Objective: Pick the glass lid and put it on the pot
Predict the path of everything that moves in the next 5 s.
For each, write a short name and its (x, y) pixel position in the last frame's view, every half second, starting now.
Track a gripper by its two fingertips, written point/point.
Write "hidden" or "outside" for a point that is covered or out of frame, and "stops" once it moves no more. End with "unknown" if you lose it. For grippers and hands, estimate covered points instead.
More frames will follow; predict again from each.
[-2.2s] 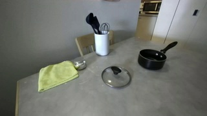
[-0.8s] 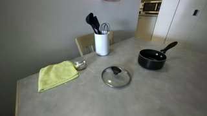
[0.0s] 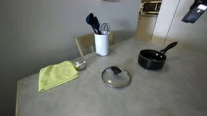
gripper: (184, 20)/(188, 21) (188, 19)/(194, 19) (180, 34)/(189, 36) (150, 48)/(150, 54) (145, 52)/(143, 58) (146, 56)/(142, 64) (136, 60)/(130, 68) (130, 63)/(123, 71) stops

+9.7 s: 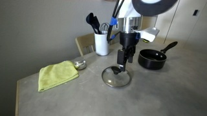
glass lid with black knob: (116, 76) (116, 76) (116, 76) (116, 76) (116, 77) (116, 77) (116, 78) (116, 80) (116, 82) stops
gripper: (129, 63)/(123, 71) (129, 63)/(123, 71) (129, 63)/(123, 71) (130, 66)/(123, 74) (122, 68)/(114, 75) (116, 68)/(110, 74) (114, 71)/(111, 74) (114, 75)/(111, 77) (116, 73)/(109, 79) (119, 75)/(109, 83) (123, 76)/(115, 83)

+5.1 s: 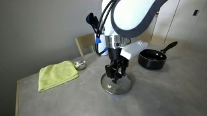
glass lid with black knob: (116, 82) (116, 82) (116, 82) (117, 81) (119, 76) (121, 70) (132, 61) (145, 55) (151, 53) stops
gripper: (123, 76)/(115, 83) (123, 71)/(113, 80) (120, 74)/(115, 79) (119, 75)/(115, 78) (120, 73)/(116, 77) (122, 63)/(119, 67) (133, 52)/(132, 55) (145, 49)/(146, 51) (151, 47)/(152, 49) stops

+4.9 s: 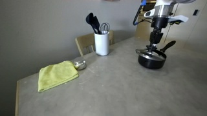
glass lid with black knob: (150, 54) (153, 54) (155, 53) (154, 53) (152, 53) (151, 52) (152, 52) (152, 52) (150, 50) (151, 47) (153, 48)
gripper: (151, 49)/(153, 50) (153, 48)/(155, 49) (156, 47)/(158, 49) (154, 48)/(156, 50) (152, 46)/(153, 49) (151, 47)/(153, 49) (152, 46)/(153, 48) (152, 46)/(153, 48) (151, 44)/(152, 47) (151, 41)/(152, 43) (154, 42)/(155, 45)

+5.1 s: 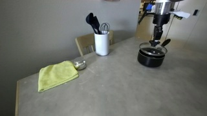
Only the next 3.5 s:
gripper: (154, 43)/(155, 45) (156, 43)/(156, 46) (156, 46)/(157, 48) (156, 46)/(156, 48) (154, 44)/(154, 46) (154, 46)/(154, 49) (153, 47)/(154, 49) (154, 35)/(155, 40)

